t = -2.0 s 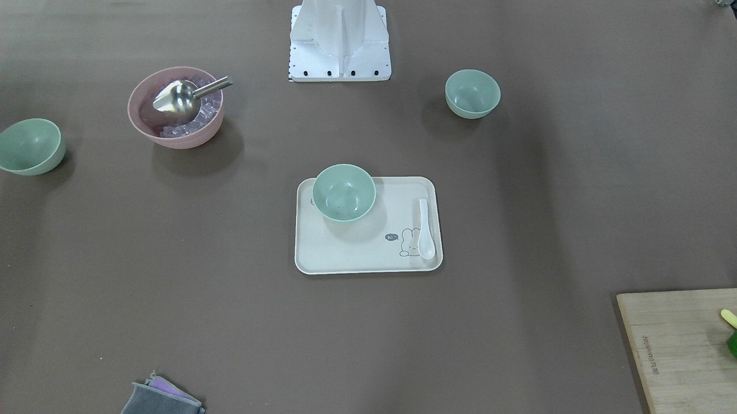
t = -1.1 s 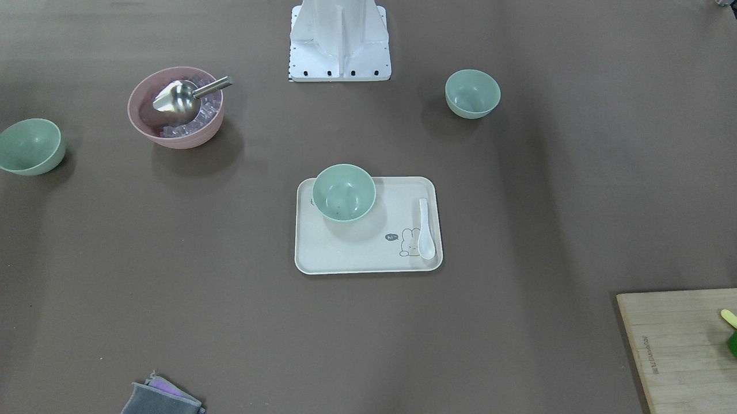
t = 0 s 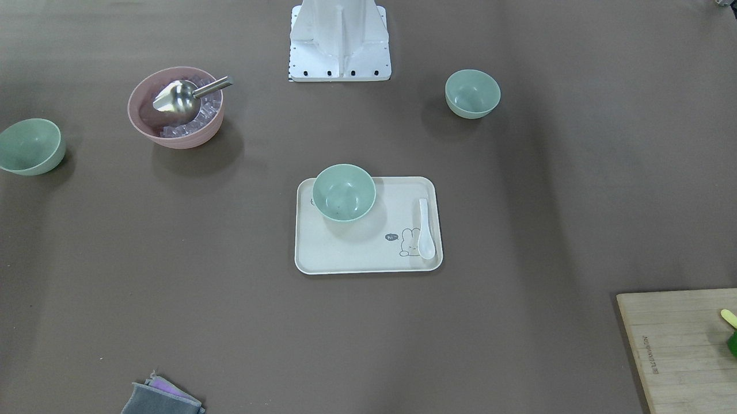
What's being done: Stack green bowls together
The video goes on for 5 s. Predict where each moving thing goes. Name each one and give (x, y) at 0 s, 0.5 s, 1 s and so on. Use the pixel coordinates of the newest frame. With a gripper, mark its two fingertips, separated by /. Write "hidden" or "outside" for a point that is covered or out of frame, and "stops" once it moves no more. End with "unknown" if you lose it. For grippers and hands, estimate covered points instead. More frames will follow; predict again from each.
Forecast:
robot's left gripper: outside outside outside outside outside outside (692, 183)/(644, 176) (597, 172)/(556, 167) (537, 130)/(501, 128) (528, 107)/(495, 107) (510, 101)/(479, 101)

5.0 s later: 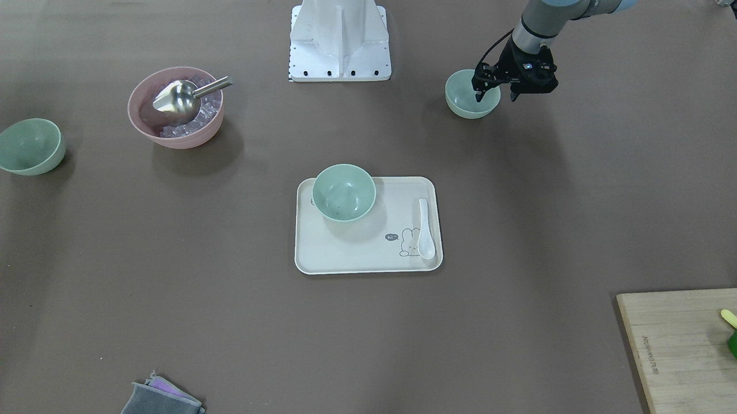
green bowl: (472, 93) (472, 93) (472, 93) (472, 93) (471, 93) (470, 94) (469, 98) (469, 98) (469, 100) (453, 115) (436, 130)
robot's left gripper: (511, 101)/(479, 101) (512, 102)/(483, 102) (511, 101)/(486, 100) (505, 98)/(482, 97) (501, 98)/(487, 97) (499, 98)/(489, 98) (495, 98)/(493, 98) (496, 94)/(494, 94) (496, 101)/(495, 101) (474, 127)/(473, 128) (457, 130)/(455, 130)

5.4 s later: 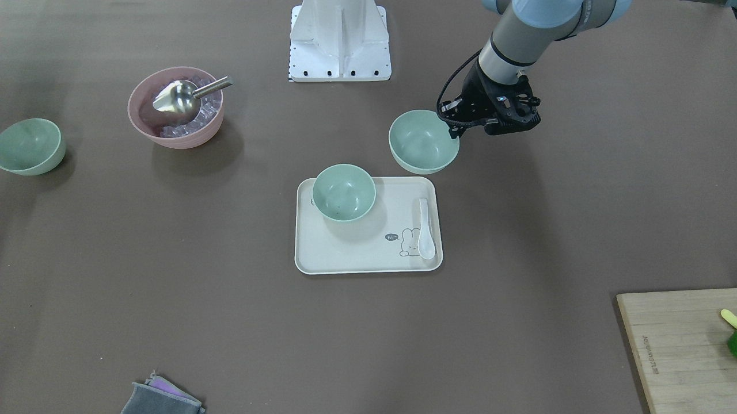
green bowl: (424, 141) (424, 143) (425, 144) (425, 144) (425, 144) (424, 145) (424, 146) (410, 151) (392, 157) (373, 163) (360, 169)
robot's left gripper: (455, 136)/(453, 136) (455, 137)/(453, 137) (456, 137)/(455, 137) (456, 137)/(454, 137) (454, 138)/(453, 138) (455, 139)/(453, 139) (455, 139)/(454, 140) (449, 143)/(447, 143) (428, 152)/(426, 152) (407, 158)/(406, 159) (386, 161)/(385, 161)
robot's right gripper: outside (13, 147)/outside (24, 147)/outside (21, 149)/outside (18, 151)/outside (9, 152)/(6, 153) (10, 151)/(8, 152) (5, 148)/(3, 148) (3, 152)/(1, 152) (2, 157)/(0, 157) (3, 165)/(2, 165)

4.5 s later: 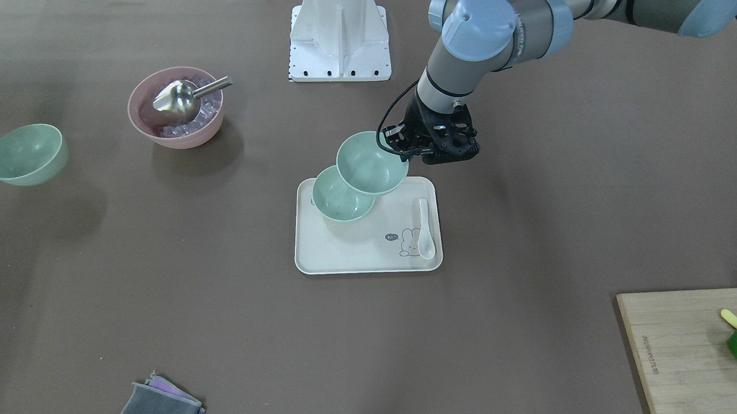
green bowl: (372, 163) (359, 169) (347, 175) (343, 179) (342, 181) (342, 182) (342, 184) (342, 186) stops
robot's left gripper: (406, 158)/(404, 158) (385, 161)/(383, 161) (376, 167)/(374, 168) (376, 176)/(374, 176) (374, 175)/(373, 175) (374, 178)/(372, 178) (373, 180)/(372, 180) (375, 181)/(373, 182) stops

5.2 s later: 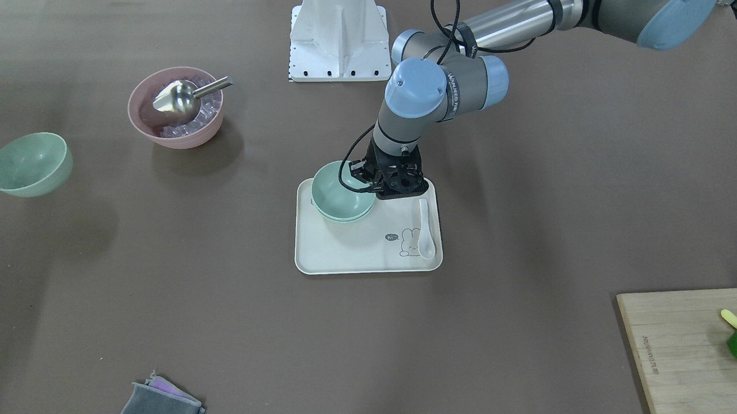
green bowl: (32, 164) (32, 164) (32, 164) (35, 160) (43, 154) (152, 149) (259, 144) (301, 160) (333, 174) (346, 185) (347, 189)
robot's left gripper: (375, 186)/(373, 186) (375, 187)/(374, 187) (375, 189)/(373, 189) (392, 188)/(359, 191) (432, 186)/(391, 188) (484, 180)/(441, 179) (517, 178)/(474, 174) (539, 180)/(496, 176) stops
robot's right gripper: (4, 166)/(2, 167) (4, 166)/(2, 167) (4, 166)/(2, 167) (4, 167)/(2, 167) (9, 153)/(7, 153) (116, 142)/(114, 142) (223, 144)/(221, 144) (275, 161)/(273, 161) (302, 179)/(300, 179) (314, 188)/(312, 188) (317, 193)/(315, 193)

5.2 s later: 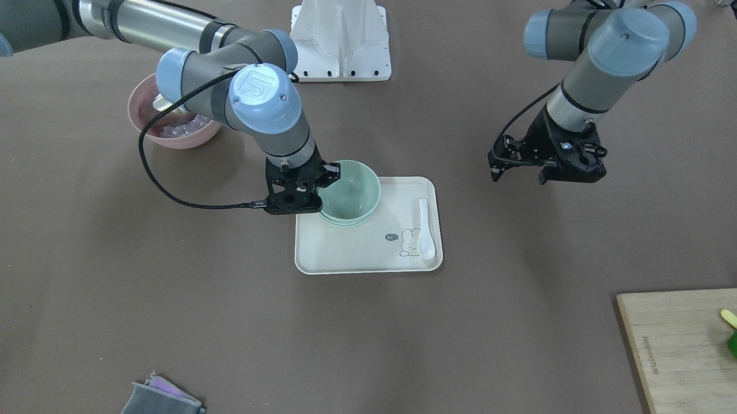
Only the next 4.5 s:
robot's right gripper: (316, 193)/(315, 194) (316, 193)/(314, 193) (315, 193)/(313, 193) (314, 194)/(312, 194) (315, 193)/(313, 193) (315, 192)/(314, 192) (315, 193)/(314, 193) (316, 196)/(314, 197) (317, 197)/(314, 198) (330, 196)/(301, 199)

